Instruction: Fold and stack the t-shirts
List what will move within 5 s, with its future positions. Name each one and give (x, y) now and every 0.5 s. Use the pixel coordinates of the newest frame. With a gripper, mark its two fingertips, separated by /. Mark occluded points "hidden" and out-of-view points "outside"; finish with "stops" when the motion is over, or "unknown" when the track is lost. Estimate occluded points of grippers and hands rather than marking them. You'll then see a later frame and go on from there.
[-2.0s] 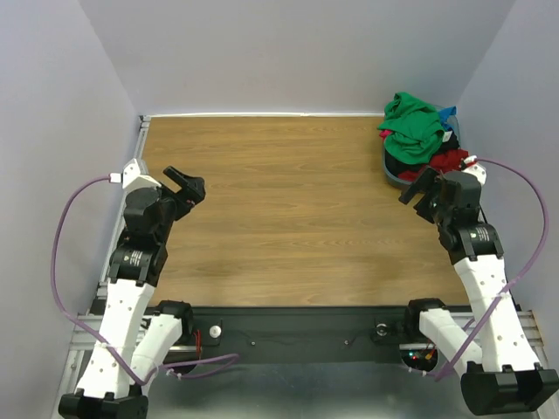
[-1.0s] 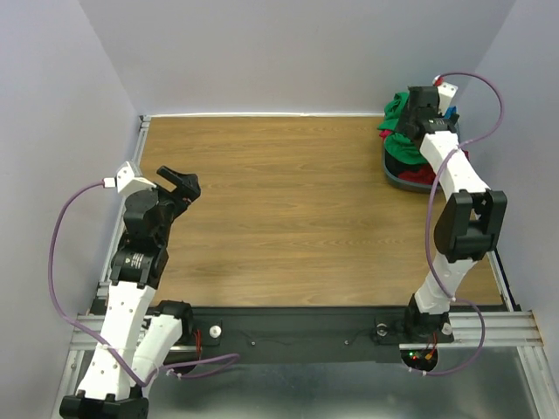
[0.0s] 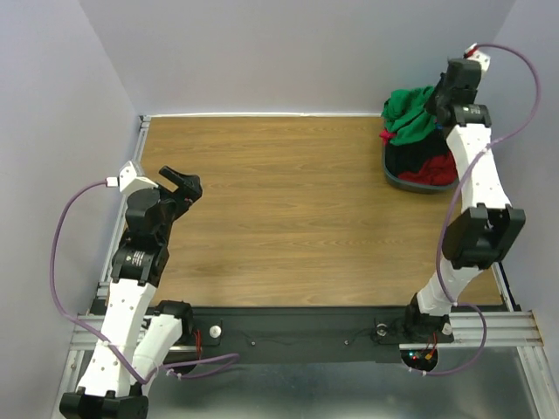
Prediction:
green t-shirt: (413, 114) (302, 131) (272, 186) (282, 218) (282, 218) (282, 217) (281, 215) (300, 216) (316, 225) stops
robot's left gripper: (173, 195)/(196, 176) (174, 202)/(197, 184) (172, 210)/(194, 191) (191, 224)/(213, 206) (200, 220)/(221, 202) (198, 227)/(218, 208) (200, 232)/(220, 213) (212, 244)/(233, 226) (214, 235)/(237, 218) (248, 200)/(270, 190) (269, 205)/(269, 205)
robot's right gripper: (436, 101)/(436, 101) (325, 59)/(325, 59) (318, 141)/(321, 141) (358, 189)/(387, 197) (292, 243)/(319, 236) (266, 256)/(285, 250) (296, 248)/(296, 248) (375, 187)/(375, 187) (397, 191)/(397, 191) (382, 209)/(382, 209) (382, 209)/(382, 209)

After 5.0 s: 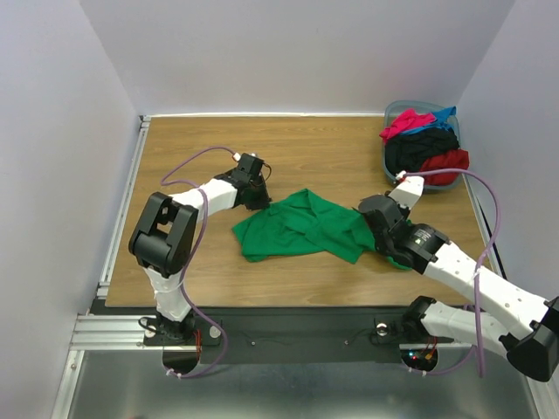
green t-shirt: (314, 229) (310, 189) (310, 185) (275, 190) (273, 204) (291, 172) (280, 188) (292, 167) (288, 220) (280, 242) (290, 248)
robot's left gripper: (269, 204)/(269, 204) (237, 156)/(237, 156) (177, 143)/(177, 143) (194, 150)/(194, 150) (218, 190)/(218, 190) (142, 119)/(142, 119) (164, 151)/(164, 151) (137, 140)/(137, 140) (56, 172)/(56, 172) (160, 143)/(165, 139) (163, 170)/(186, 149)
robot's right gripper: (382, 209)/(382, 209) (417, 156)/(417, 156) (461, 120)/(461, 120) (392, 129)/(392, 129) (357, 187)/(357, 187) (448, 111)/(448, 111) (431, 124)/(431, 124) (478, 100)/(478, 100) outside (396, 92)/(396, 92) (335, 140)/(364, 138)

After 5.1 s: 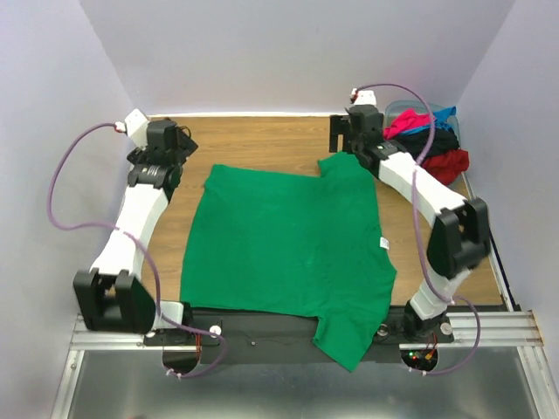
green t-shirt: (292, 249) (292, 249) (290, 242) (288, 231) (288, 230) (287, 231) (280, 233) stops
robot's left gripper: (161, 165)/(184, 143) (194, 193)/(217, 177) (205, 191)/(227, 177) (188, 185)/(209, 169) (181, 186)/(204, 169) (184, 204)/(207, 186) (185, 208)/(208, 190) (189, 209)/(212, 192) (198, 216)/(220, 200) stops
robot's right gripper: (336, 140)/(366, 138) (333, 184)/(361, 186) (319, 184)/(344, 185) (318, 176)/(344, 176) (354, 175)/(377, 178) (360, 186)/(361, 186) (297, 201)/(301, 201) (289, 208)/(317, 206) (305, 216)/(324, 213) (305, 210)/(317, 208) (308, 208)/(314, 208)

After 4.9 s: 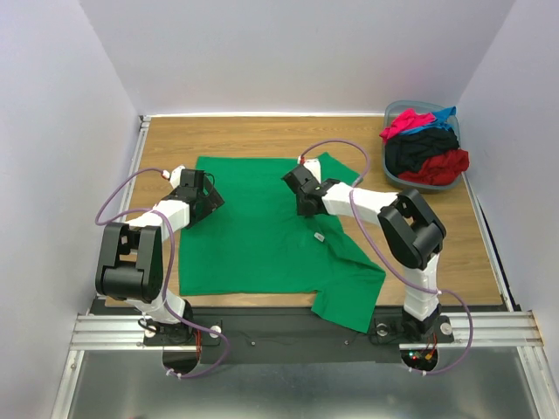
green t-shirt: (276, 234) (277, 234) (285, 230) (286, 229) (287, 228) (291, 218) (293, 197) stops
robot's left gripper: (195, 219)/(218, 203) (192, 221)/(215, 205) (189, 222)/(211, 206) (187, 220)/(210, 204) (193, 179)/(216, 165) (201, 168)/(223, 156) (204, 149)/(225, 137) (186, 185)/(211, 168) (187, 263)/(206, 241) (195, 260)/(204, 248) (202, 256)/(202, 256)
robot's right gripper: (306, 208)/(314, 208) (320, 205)/(320, 205) (376, 188)/(376, 188) (365, 178)/(388, 181) (326, 162)/(352, 164) (320, 147)/(345, 148) (324, 134)/(348, 135) (326, 141)/(356, 144) (360, 205)/(384, 219) (361, 205)/(384, 221) (359, 226)/(384, 240)

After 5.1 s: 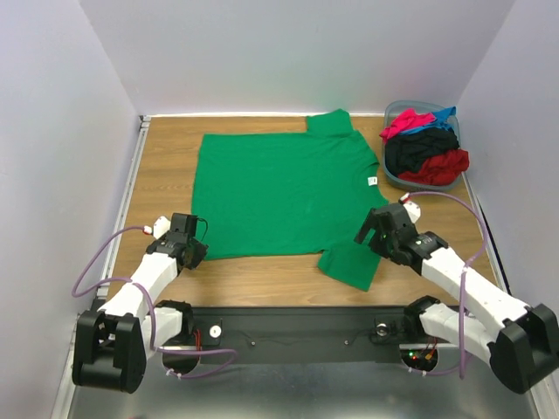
green t-shirt: (293, 197) (293, 197) (294, 198) (294, 196) (293, 188) (294, 179) (294, 176) stops
robot's left gripper: (202, 255)/(202, 255) (202, 253)/(202, 253) (202, 253)/(202, 253) (203, 246)/(203, 246) (207, 225)/(207, 225) (205, 204)/(205, 204) (202, 194)/(202, 194) (185, 196)/(203, 174) (193, 214)/(213, 194) (190, 213)/(211, 193) (190, 209)/(211, 190)
robot's right gripper: (357, 238)/(383, 251) (349, 274)/(375, 282) (362, 282)/(362, 282) (361, 267)/(361, 267) (360, 217)/(360, 217) (358, 185)/(358, 185) (358, 175)/(358, 175) (335, 170)/(361, 176) (320, 192)/(345, 198) (312, 181)/(336, 187) (307, 156)/(331, 160)

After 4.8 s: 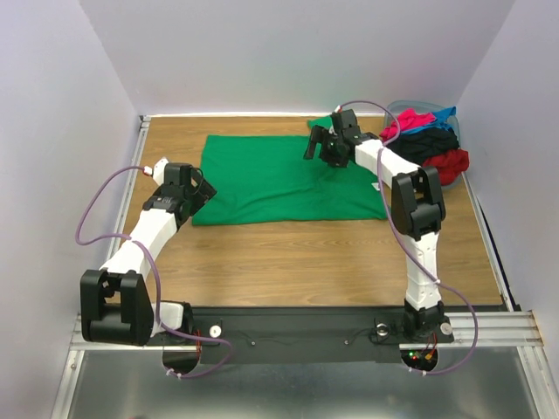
green t-shirt: (294, 175) (294, 175) (296, 179) (299, 210) (297, 218) stops
robot's left gripper: (189, 211)/(211, 191) (203, 203)/(225, 186) (222, 207)/(243, 192) (217, 239)/(237, 221) (204, 259)/(224, 238) (199, 202)/(221, 182) (203, 172)/(224, 159) (204, 176)/(221, 167) (213, 172)/(213, 172) (216, 175)/(216, 175) (218, 179)/(218, 179)
robot's right gripper: (304, 157)/(326, 163) (326, 170)/(352, 175) (335, 202)/(361, 208) (346, 238)/(370, 247) (345, 246)/(370, 255) (340, 184)/(367, 191) (335, 146)/(363, 151) (339, 128)/(365, 131) (334, 140)/(358, 142) (346, 147)/(349, 147) (351, 154)/(351, 154)

